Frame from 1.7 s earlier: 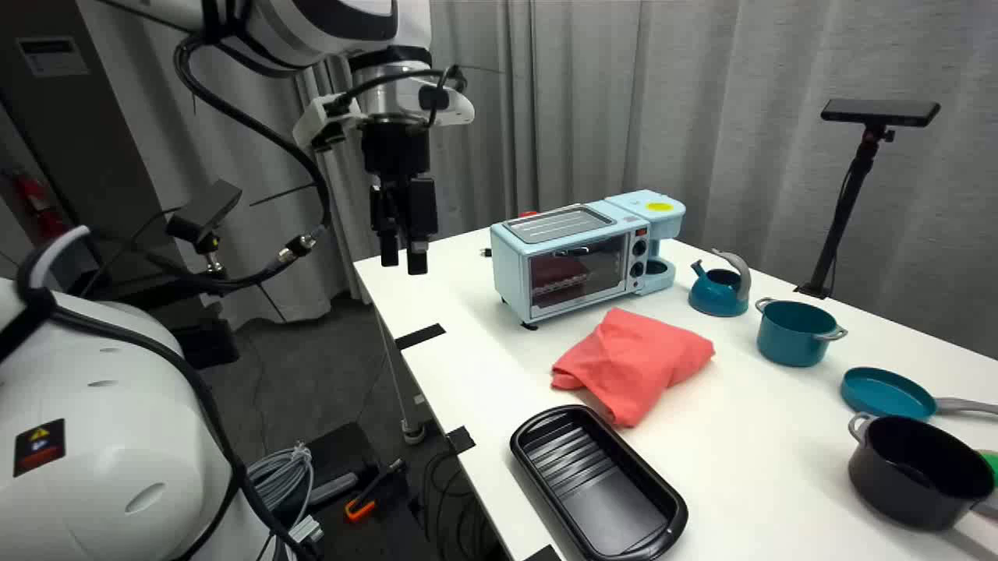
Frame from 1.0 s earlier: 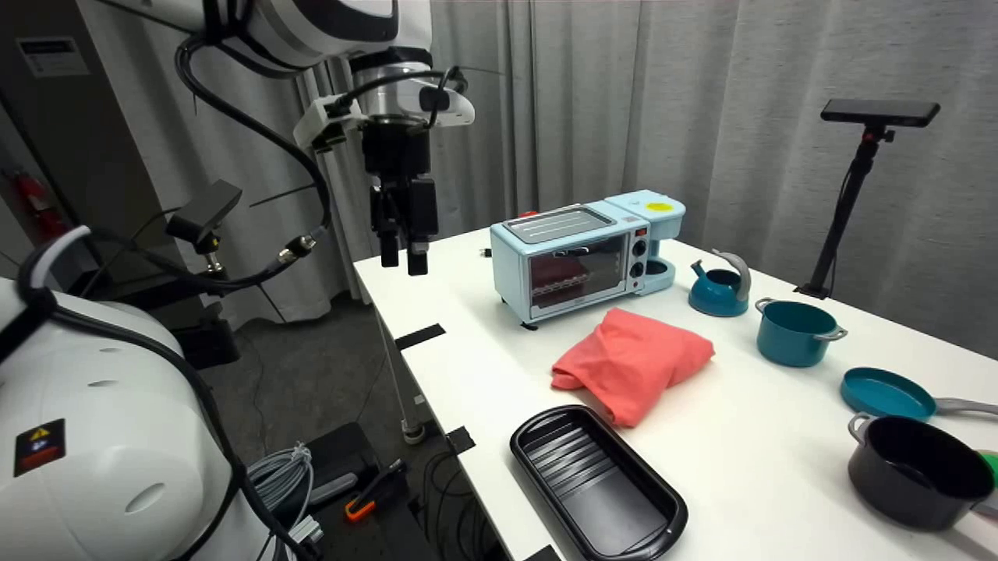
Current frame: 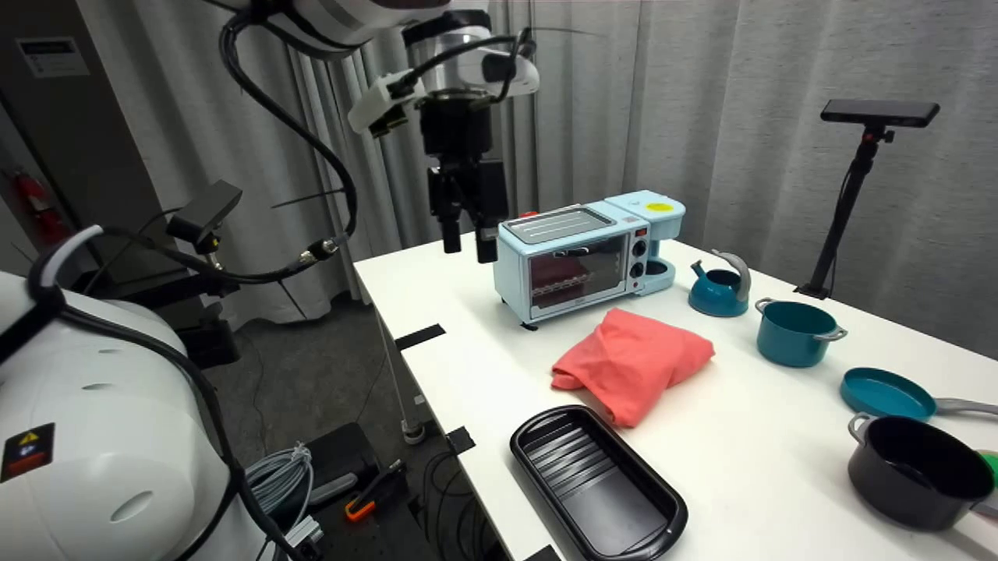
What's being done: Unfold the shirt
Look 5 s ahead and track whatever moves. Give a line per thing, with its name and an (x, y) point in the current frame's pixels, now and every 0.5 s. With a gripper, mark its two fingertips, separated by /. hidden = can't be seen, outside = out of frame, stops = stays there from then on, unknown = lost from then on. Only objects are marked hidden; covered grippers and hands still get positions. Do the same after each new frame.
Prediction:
gripper: (488, 260)/(456, 252) (626, 236)/(575, 226) (662, 225)/(607, 217) (653, 240)/(596, 232) (635, 274)/(583, 266) (620, 288)/(573, 279) (621, 309)/(575, 302) (622, 320)/(578, 317) (617, 332)/(577, 329) (605, 338)/(590, 336) (604, 336)/(603, 336)

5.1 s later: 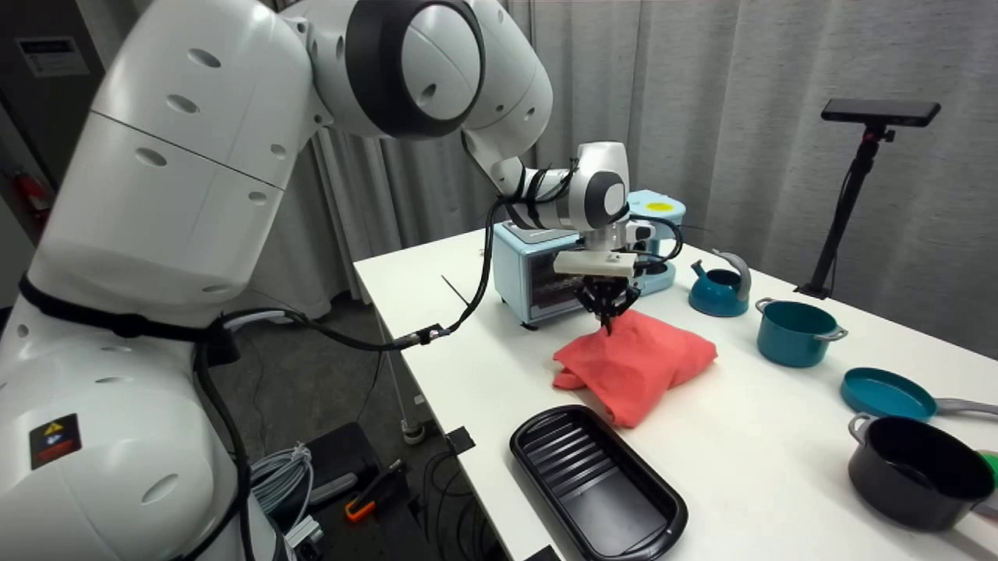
coral red shirt: (635, 362) (641, 368) (656, 380) (681, 405) (696, 422) stops
gripper: (608, 331)/(606, 330) (642, 321)/(640, 321) (726, 368)/(724, 367) (774, 412)/(764, 405) (730, 358)/(697, 344) (659, 311)/(619, 302) (634, 341)/(595, 331) (621, 356)/(590, 348) (607, 361)/(599, 359) (614, 368)/(614, 368) (683, 346)/(683, 346)

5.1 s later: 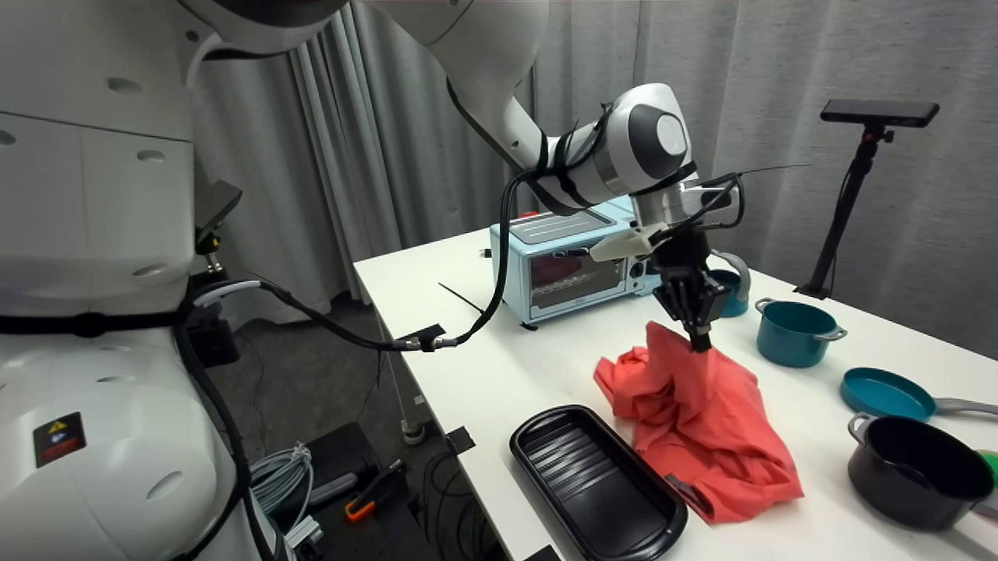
gripper: (704, 349)/(704, 349) (797, 386)/(796, 385) (818, 404)/(800, 396) (786, 334)/(745, 323) (732, 302)/(689, 288) (663, 321)/(624, 304) (650, 347)/(612, 327) (646, 363)/(611, 343) (641, 363)/(628, 356) (650, 343)/(649, 343) (717, 292)/(715, 292)

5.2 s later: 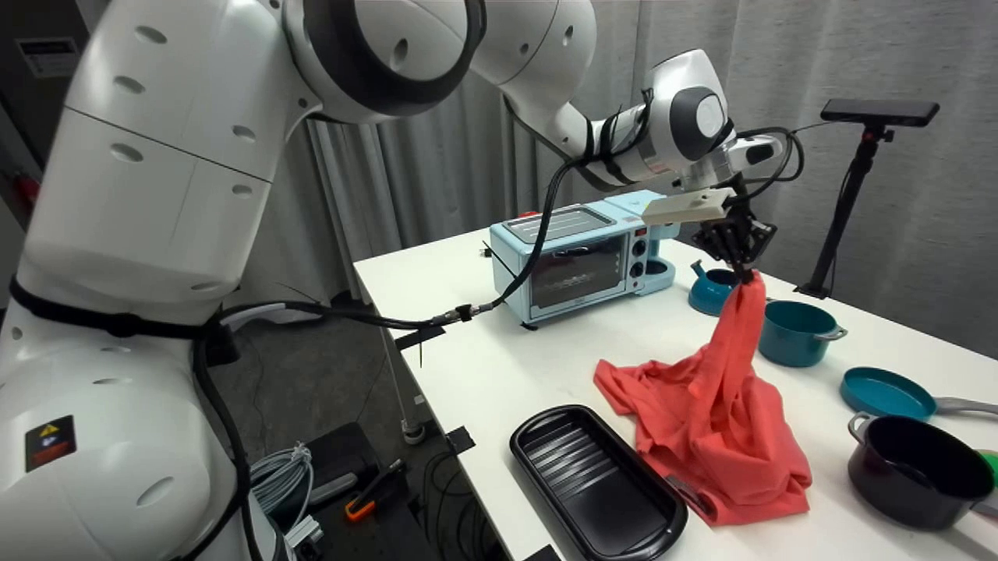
coral red shirt: (717, 419) (725, 417) (720, 427) (720, 427) (720, 427) (720, 427) (720, 427) (720, 428) (720, 429) (720, 429) (737, 429)
gripper: (747, 281)/(745, 281) (823, 275)/(810, 275) (797, 286)/(755, 284) (721, 323)/(671, 315) (704, 373)/(651, 358) (745, 425)/(684, 401) (774, 442)/(706, 416) (756, 448)/(693, 424) (741, 436)/(701, 421) (730, 423)/(726, 421) (778, 403)/(774, 402)

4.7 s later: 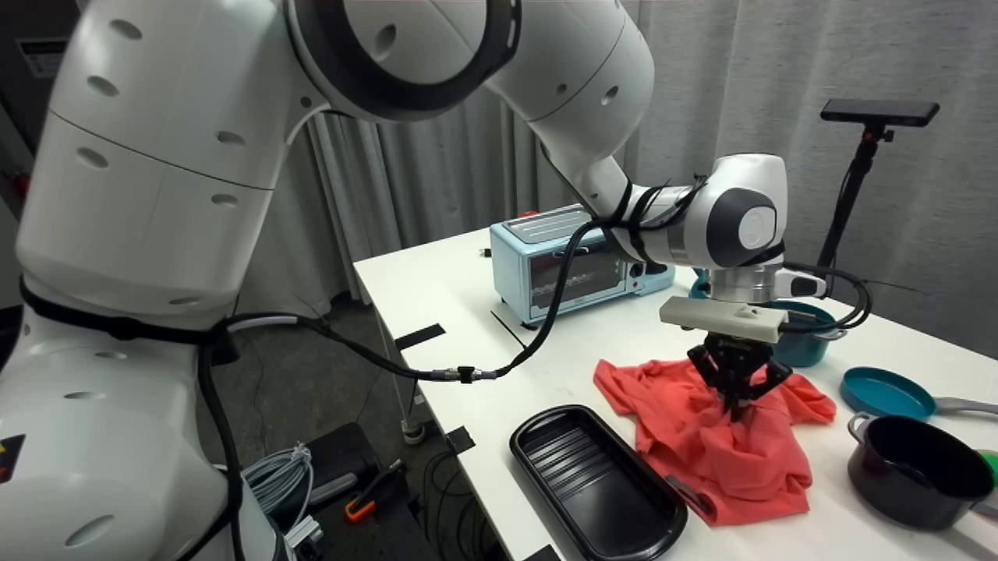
coral red shirt: (722, 429) (745, 429) (765, 431) (769, 435) (772, 438) (774, 442) (769, 440) stops
gripper: (735, 419)/(732, 418) (815, 389)/(812, 388) (904, 363)/(880, 362) (881, 332)/(824, 328) (785, 344)/(733, 324) (724, 412)/(681, 380) (711, 429)/(669, 395) (707, 388)/(666, 359) (713, 374)/(673, 346) (702, 358)/(662, 332) (682, 376)/(641, 350)

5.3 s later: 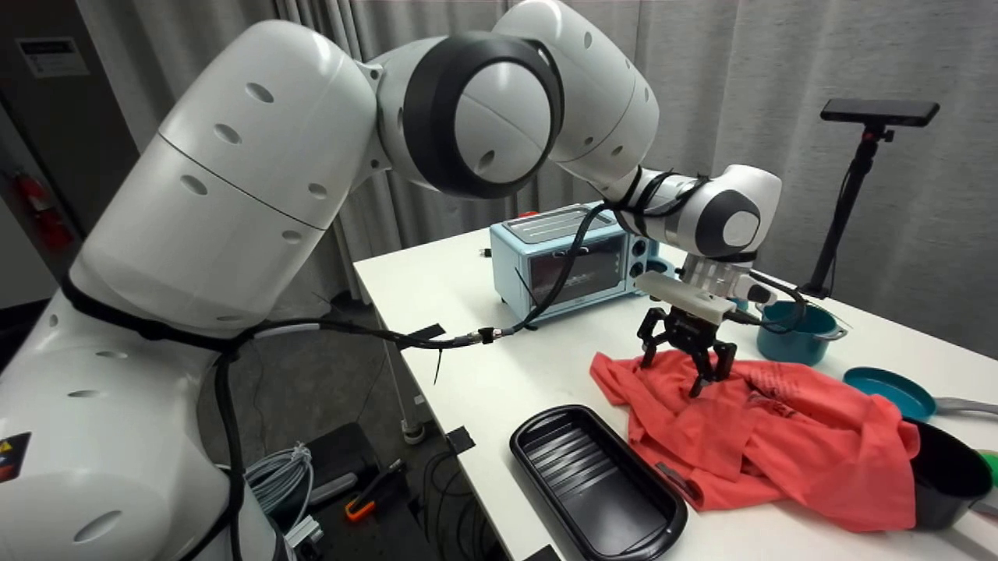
gripper: (692, 396)/(648, 369) (703, 427)/(654, 397) (726, 441)/(682, 416) (716, 427)/(703, 420) (702, 406)/(701, 405) (665, 327)/(664, 327) (631, 278)/(629, 278) (640, 277)/(618, 272) (678, 313)/(631, 299) (699, 374)/(651, 354) (723, 391)/(674, 371)

